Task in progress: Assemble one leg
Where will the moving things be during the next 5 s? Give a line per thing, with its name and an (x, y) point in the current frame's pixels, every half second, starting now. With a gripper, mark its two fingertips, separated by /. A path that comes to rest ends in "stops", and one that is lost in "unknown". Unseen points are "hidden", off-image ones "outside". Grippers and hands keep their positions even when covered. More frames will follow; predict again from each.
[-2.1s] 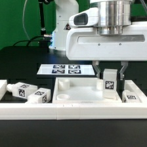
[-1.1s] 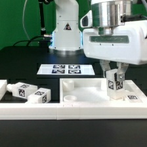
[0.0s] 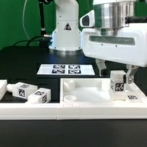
gripper: (106, 77)/(126, 82) (103, 79)/(132, 82) (108, 80)/(136, 81) (114, 81)/(126, 81) (113, 80)/(125, 82) (113, 79)/(120, 83) (112, 79)/(122, 84) (107, 77)/(129, 83) (103, 77)/(131, 81) (107, 78)/(134, 79) (114, 79)/(126, 79)

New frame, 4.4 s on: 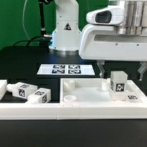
white table leg with tags: (118, 86) (119, 86) (118, 86) (118, 86) (118, 86) (118, 86) (118, 86) (118, 86) (118, 86) (117, 86) (114, 86)
gripper: (107, 78)/(135, 79) (114, 79)/(126, 79) (113, 79)/(126, 80) (113, 78)/(123, 81) (115, 77)/(120, 81) (110, 75)/(125, 83) (104, 76)/(130, 82) (102, 78)/(130, 81) (104, 79)/(130, 79) (111, 79)/(123, 79) (110, 78)/(123, 80)

